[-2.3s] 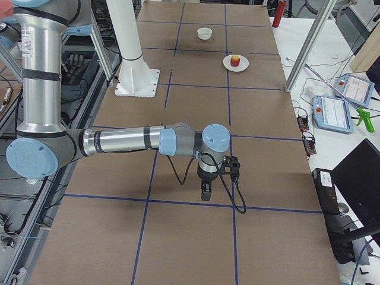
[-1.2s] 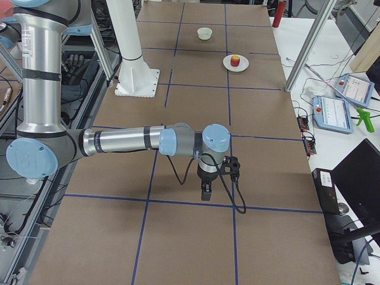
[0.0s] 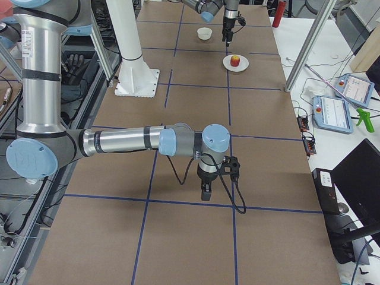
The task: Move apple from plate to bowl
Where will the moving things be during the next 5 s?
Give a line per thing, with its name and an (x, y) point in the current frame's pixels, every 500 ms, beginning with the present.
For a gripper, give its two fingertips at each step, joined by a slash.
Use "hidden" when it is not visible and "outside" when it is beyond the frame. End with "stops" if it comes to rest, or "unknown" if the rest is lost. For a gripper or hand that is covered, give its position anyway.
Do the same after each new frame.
red and yellow apple: (235, 61) (235, 61) (235, 61) (235, 61) (235, 59) (235, 55) (236, 51) (228, 41) (214, 29) (206, 27) (204, 28)
right gripper: (227, 47)/(224, 42) (231, 55)/(228, 49) (233, 57)/(230, 52) (235, 58)/(232, 54) (236, 58)/(233, 55) (236, 56)/(234, 52) (237, 54)/(234, 50) (228, 44)/(227, 40) (213, 31)/(213, 28) (204, 30)/(205, 27) (201, 31)/(202, 28)

